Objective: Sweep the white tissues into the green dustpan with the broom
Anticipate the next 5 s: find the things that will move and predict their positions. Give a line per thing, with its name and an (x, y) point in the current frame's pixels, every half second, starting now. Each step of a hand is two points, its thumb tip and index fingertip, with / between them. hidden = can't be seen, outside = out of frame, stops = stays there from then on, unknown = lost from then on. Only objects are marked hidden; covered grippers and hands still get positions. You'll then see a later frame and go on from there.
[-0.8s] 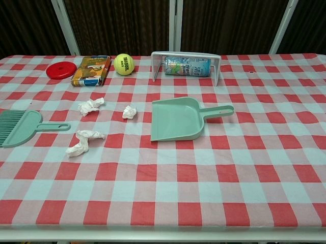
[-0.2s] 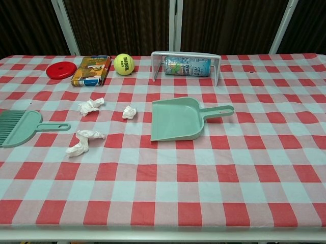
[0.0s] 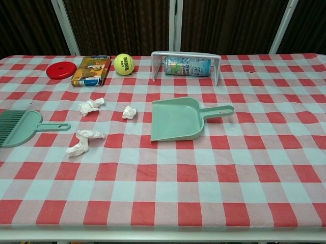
green hand broom: (28, 128) (28, 128) (28, 128) (28, 128) (26, 125) (11, 105) (1, 95) (1, 100) (2, 101) (13, 99) (55, 99)
green dustpan: (182, 118) (182, 118) (182, 118) (182, 118) (182, 118) (182, 118) (182, 118) (182, 118) (182, 120) (174, 117) (167, 116)
left robot hand: outside (34, 126)/(48, 103) (42, 131)/(54, 112) (48, 134)/(56, 121) (49, 128)/(54, 117) (31, 108)/(36, 96) (16, 100)/(21, 87) (17, 105)/(22, 93) (19, 106)/(24, 94) (32, 97)/(31, 87) (72, 90)/(71, 83)
right robot hand: outside outside outside outside outside (312, 91)/(297, 73) (248, 101)/(234, 87) (223, 116)/(212, 103) (218, 119)/(210, 107) (210, 114)/(202, 103) (202, 113)/(194, 102)

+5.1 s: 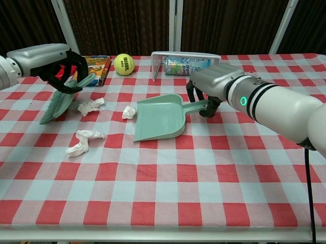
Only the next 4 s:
green hand broom: (65, 99) (97, 103) (113, 93) (87, 96) (71, 121) (98, 130) (128, 116) (120, 98) (72, 99)
green dustpan: (165, 116) (159, 118) (156, 120) (156, 128) (153, 137) (147, 138) (143, 134) (147, 131) (149, 134)
crumpled white tissue: (91, 106) (105, 108) (126, 115) (135, 125) (131, 134) (129, 134) (142, 130) (145, 125) (146, 127)
small white tissue wad: (129, 112) (130, 113) (129, 113) (128, 121) (123, 130) (120, 131) (133, 128) (136, 122) (135, 126)
large twisted white tissue: (84, 142) (84, 144) (88, 153) (89, 156) (89, 156) (102, 154) (130, 146) (141, 141) (146, 144)
left robot hand: (81, 89)/(81, 82) (111, 90)/(112, 82) (124, 76)/(124, 66) (96, 78)/(97, 69) (81, 104)/(80, 95) (111, 112)/(108, 105) (142, 97)/(138, 91) (132, 80)/(129, 73) (87, 83)/(85, 76)
right robot hand: (200, 113)/(193, 102) (195, 115)/(187, 105) (191, 117)/(183, 107) (191, 121)/(182, 112) (189, 127)/(179, 118) (184, 129)/(174, 119) (180, 127)/(171, 117) (182, 124)/(174, 114) (187, 129)/(173, 112)

